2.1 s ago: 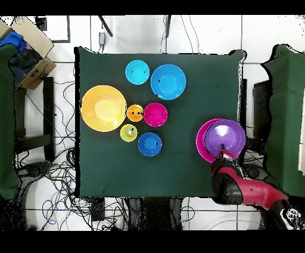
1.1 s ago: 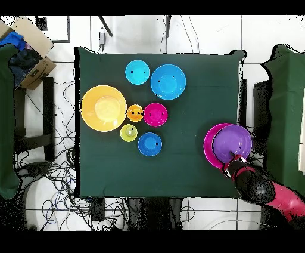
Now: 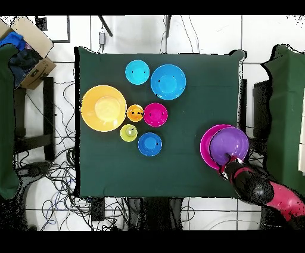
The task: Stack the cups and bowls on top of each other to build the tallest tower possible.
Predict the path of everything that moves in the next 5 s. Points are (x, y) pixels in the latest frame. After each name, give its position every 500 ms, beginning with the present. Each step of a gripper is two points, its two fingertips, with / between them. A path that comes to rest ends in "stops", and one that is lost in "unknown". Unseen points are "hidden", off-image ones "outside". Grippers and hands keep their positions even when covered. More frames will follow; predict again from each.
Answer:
purple bowl: (229, 146) (226, 146) (221, 147) (216, 148) (215, 150) stops
large pink bowl: (223, 147) (223, 148) (219, 151) (214, 152) (213, 154) stops
gripper: (218, 162)/(224, 155) (213, 160)/(218, 153) (204, 159)/(209, 152) (200, 160)/(206, 154) (199, 162)/(204, 155) (199, 162)/(204, 156) (199, 166)/(204, 159) (209, 175)/(215, 168) (227, 173)/(235, 165) (242, 171)/(252, 163) (250, 170)/(260, 161)

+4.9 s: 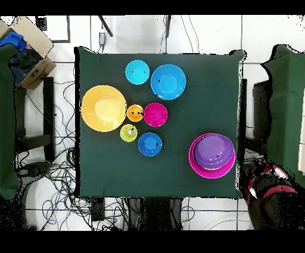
gripper: (250, 171)/(260, 162) (246, 167)/(256, 157) (237, 171)/(247, 162) (213, 178)/(220, 168) (187, 180)/(193, 171) (187, 180)/(195, 172) (187, 185)/(194, 177) (177, 176)/(182, 168) (179, 169)/(185, 162) (182, 174)/(187, 167) (178, 167)/(183, 160)

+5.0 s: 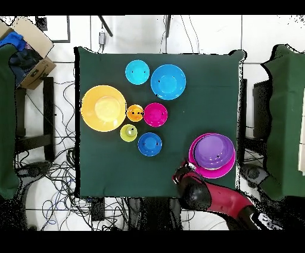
gripper: (178, 167)/(183, 160) (171, 151)/(177, 145) (173, 144)/(179, 137) (176, 137)/(183, 131) (172, 129)/(179, 123) (166, 125)/(173, 119) (166, 122)/(173, 116) (177, 122)/(185, 117) (181, 115)/(189, 110) (170, 100)/(178, 94) (163, 96)/(171, 90)

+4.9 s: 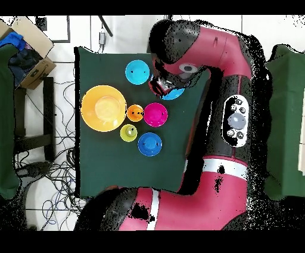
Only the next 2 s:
gripper: (163, 96)/(172, 90) (158, 103)/(167, 97) (147, 97)/(156, 91) (164, 98)/(174, 91) (173, 111)/(184, 104)

